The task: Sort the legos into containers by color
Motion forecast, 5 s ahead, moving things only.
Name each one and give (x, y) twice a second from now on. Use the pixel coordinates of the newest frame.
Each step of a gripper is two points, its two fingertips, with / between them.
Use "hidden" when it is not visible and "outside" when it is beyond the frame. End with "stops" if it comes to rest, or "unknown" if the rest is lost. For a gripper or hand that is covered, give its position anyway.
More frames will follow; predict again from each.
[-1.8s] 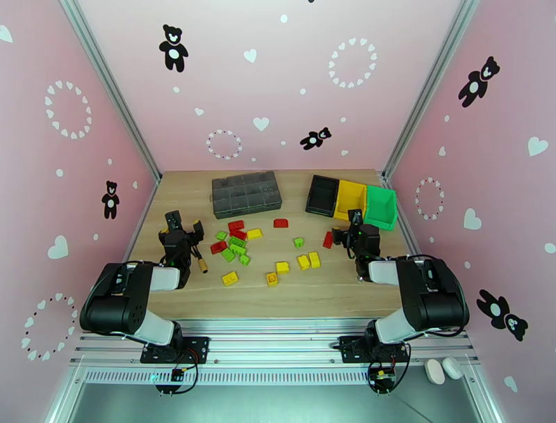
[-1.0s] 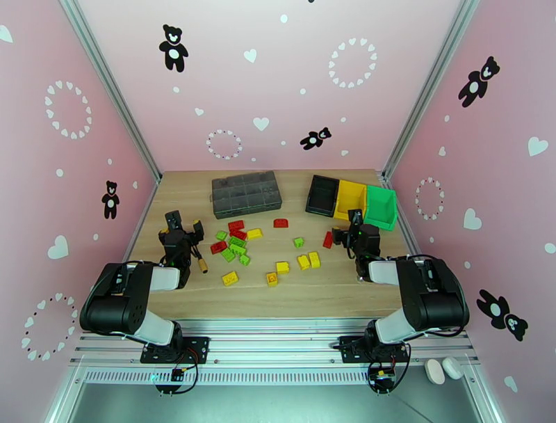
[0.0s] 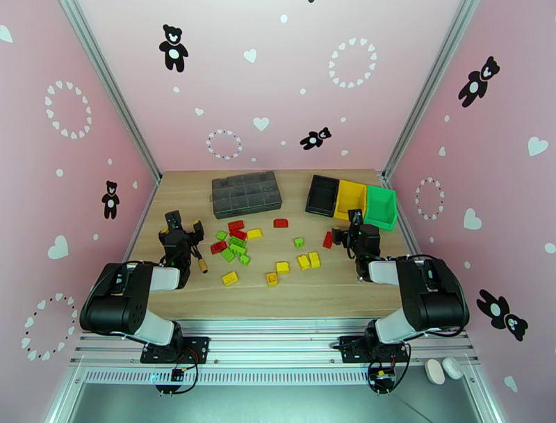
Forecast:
yellow lego brick: (303, 262) (303, 262) (303, 262) (303, 262) (303, 262) (303, 262) (303, 262) (303, 262) (303, 261) (306, 252) (318, 214)
left gripper: (164, 231)/(199, 222) (164, 231)/(199, 222) (164, 231)/(199, 222) (179, 249)/(210, 233) (193, 267)/(220, 245) (210, 268)/(236, 246) (228, 265)/(252, 245) (220, 273)/(244, 252) (218, 277)/(241, 255) (236, 254)/(260, 234) (266, 219)/(287, 201)
right gripper: (334, 231)/(369, 234) (334, 231)/(369, 234) (334, 231)/(369, 234) (333, 236)/(366, 241) (331, 241)/(364, 248) (315, 247)/(345, 250) (295, 252)/(322, 251) (296, 257)/(318, 255) (296, 261)/(314, 257) (300, 251)/(312, 250) (313, 211)/(324, 215)

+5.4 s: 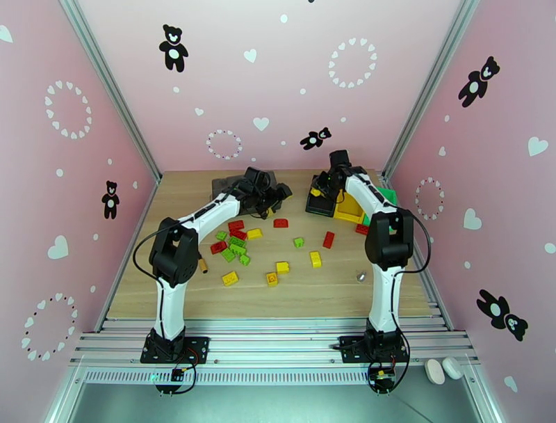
yellow lego brick: (316, 191) (325, 200) (325, 200) (325, 200) (325, 200) hidden hidden hidden (327, 199) stops
yellow lego brick: (315, 259) (315, 259) (315, 259) (315, 259) (315, 259) (317, 243) (321, 215) (318, 206) stops
left gripper: (268, 213)/(289, 195) (258, 225)/(280, 207) (243, 238)/(267, 218) (242, 262)/(267, 243) (243, 265)/(268, 247) (255, 251)/(279, 233) (274, 228)/(295, 210) (276, 220)/(296, 202) (265, 226)/(286, 208) (242, 248)/(266, 228) (225, 266)/(250, 245)
right gripper: (312, 187)/(322, 192) (313, 191)/(334, 201) (316, 217)/(342, 224) (309, 247)/(334, 250) (309, 258)/(326, 258) (312, 243)/(324, 243) (316, 213)/(327, 217) (316, 197)/(333, 205) (307, 202)/(330, 211) (288, 234)/(313, 237) (273, 260)/(298, 259)

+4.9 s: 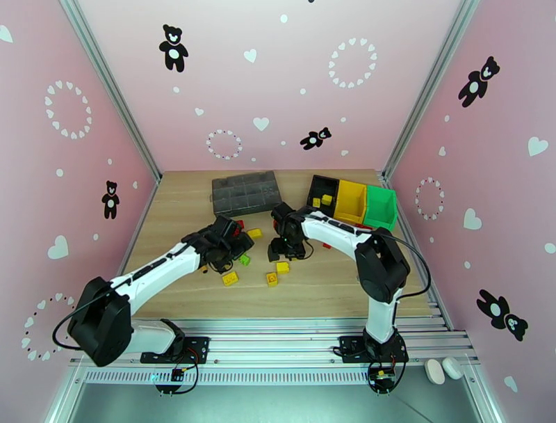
yellow lego brick: (282, 267) (283, 268) (287, 265) (300, 245) (317, 211) hidden hidden hidden (321, 196) stops
yellow lego brick: (272, 279) (272, 279) (272, 279) (272, 279) (272, 279) (272, 279) (272, 279) (272, 279) (272, 279) (273, 279) (281, 269)
left gripper: (224, 265)/(249, 245) (227, 268)/(252, 247) (234, 266)/(258, 246) (259, 246)/(281, 227) (284, 224)/(304, 205) (275, 228)/(295, 209) (257, 238)/(279, 220) (239, 249)/(263, 230) (219, 273)/(244, 252) (213, 288)/(237, 267) (226, 278)/(250, 256)
right gripper: (272, 259)/(299, 258) (275, 263)/(294, 262) (280, 263)/(294, 262) (294, 242)/(307, 243) (311, 207)/(324, 212) (307, 210)/(324, 214) (297, 221)/(319, 226) (287, 233)/(314, 237) (271, 267)/(295, 263) (266, 282)/(282, 276) (275, 269)/(288, 266)

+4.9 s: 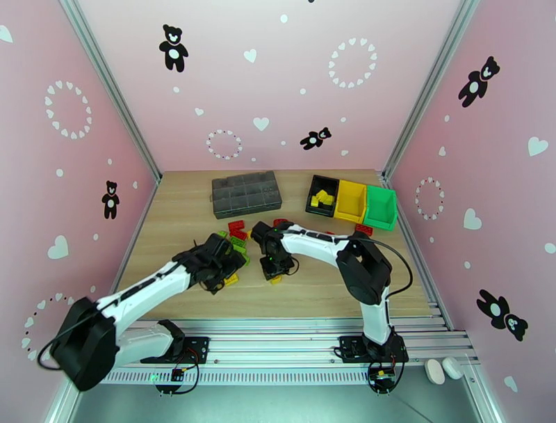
yellow lego brick: (275, 278) (305, 236) (311, 223) (317, 211) (321, 204) stops
red lego brick: (328, 239) (328, 239) (328, 239) (328, 239) (328, 239) (329, 240) (332, 238) (340, 224) (349, 203) (356, 205) hidden
left gripper: (218, 285)/(242, 264) (258, 246)/(280, 226) (261, 242)/(283, 223) (264, 237)/(287, 219) (265, 242)/(289, 226) (263, 248)/(287, 232) (273, 236)/(297, 221) (297, 219)/(318, 203) (307, 211)/(327, 194) (299, 216)/(320, 199) (277, 226)/(302, 210)
right gripper: (269, 278)/(281, 274) (299, 233)/(312, 234) (308, 229)/(325, 233) (316, 225)/(337, 232) (322, 234)/(344, 241) (322, 239)/(338, 244) (326, 237)/(338, 241) (334, 222)/(345, 226) (342, 199)/(355, 205) (340, 199)/(361, 209) (334, 216)/(358, 224)

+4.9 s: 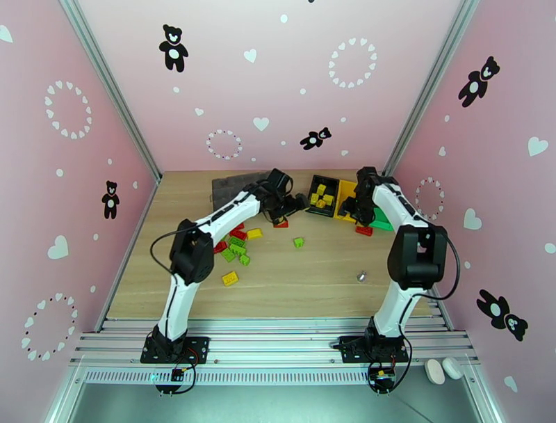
green lego brick: (299, 242) (299, 242) (299, 242) (314, 234) (329, 225) (361, 215) (377, 208) (383, 214) (385, 219) stops
left gripper: (281, 221)/(306, 205) (259, 246)/(285, 230) (251, 253)/(276, 237) (266, 242)/(290, 225) (281, 230)/(303, 213) (308, 219)/(329, 202) (314, 220)/(335, 204) (302, 218)/(326, 202) (283, 225)/(309, 210) (257, 251)/(283, 235) (230, 276)/(257, 261)
right gripper: (341, 211)/(364, 220) (307, 234)/(332, 237) (291, 241)/(309, 238) (307, 232)/(322, 232) (323, 223)/(335, 225) (356, 212)/(366, 216) (372, 205)/(383, 210) (369, 202)/(386, 210) (353, 209)/(375, 217) (322, 228)/(346, 230) (291, 247)/(317, 243)

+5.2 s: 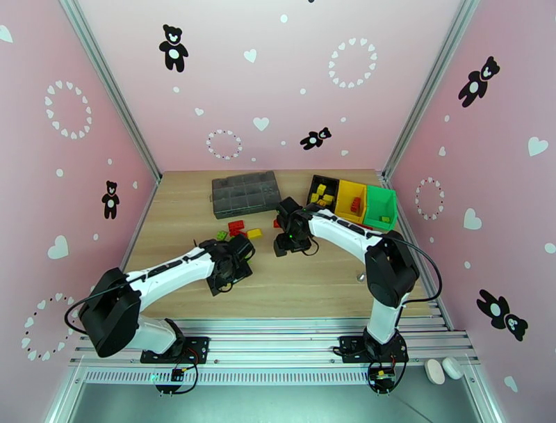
wide yellow lego brick: hidden hidden (230, 279) (248, 262) (277, 235) (305, 210) (315, 201) (317, 202) hidden hidden hidden
left gripper: (220, 286)/(247, 271) (222, 285)/(243, 272) (224, 283)/(239, 274) (242, 266)/(254, 258) (271, 239)/(282, 231) (298, 215)/(308, 206) (310, 203)/(323, 189) (305, 200)/(324, 183) (271, 223)/(293, 205) (222, 262)/(247, 242) (212, 272)/(236, 250)
right gripper: (279, 254)/(305, 248) (279, 254)/(305, 248) (279, 253)/(305, 248) (291, 244)/(317, 243) (312, 229)/(338, 236) (322, 228)/(348, 239) (326, 231)/(351, 243) (322, 230)/(349, 240) (304, 233)/(330, 235) (277, 240)/(301, 232) (268, 219)/(290, 214)

